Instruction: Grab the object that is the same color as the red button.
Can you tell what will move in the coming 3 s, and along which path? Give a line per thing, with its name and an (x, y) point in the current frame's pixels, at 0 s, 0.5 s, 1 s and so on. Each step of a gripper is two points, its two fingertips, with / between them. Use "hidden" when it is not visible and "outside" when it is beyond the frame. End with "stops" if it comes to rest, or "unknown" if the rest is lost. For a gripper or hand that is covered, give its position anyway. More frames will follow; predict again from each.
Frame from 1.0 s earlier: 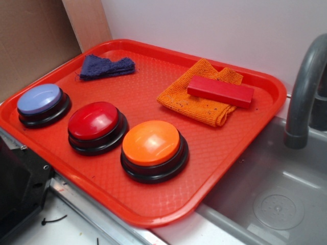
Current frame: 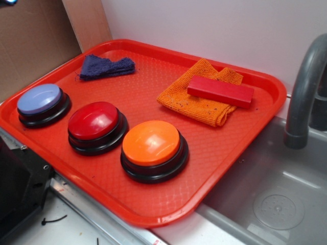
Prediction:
red rectangular block: (220, 92) (220, 92) (220, 92) (220, 92) (220, 92) (220, 94) (208, 84)
robot's right gripper: (14, 1)/outside (100, 30)/(148, 5) (163, 61)/(190, 33) (188, 91)/(209, 66) (192, 108)/(212, 84) (195, 108)/(212, 89) (181, 88)/(206, 72)

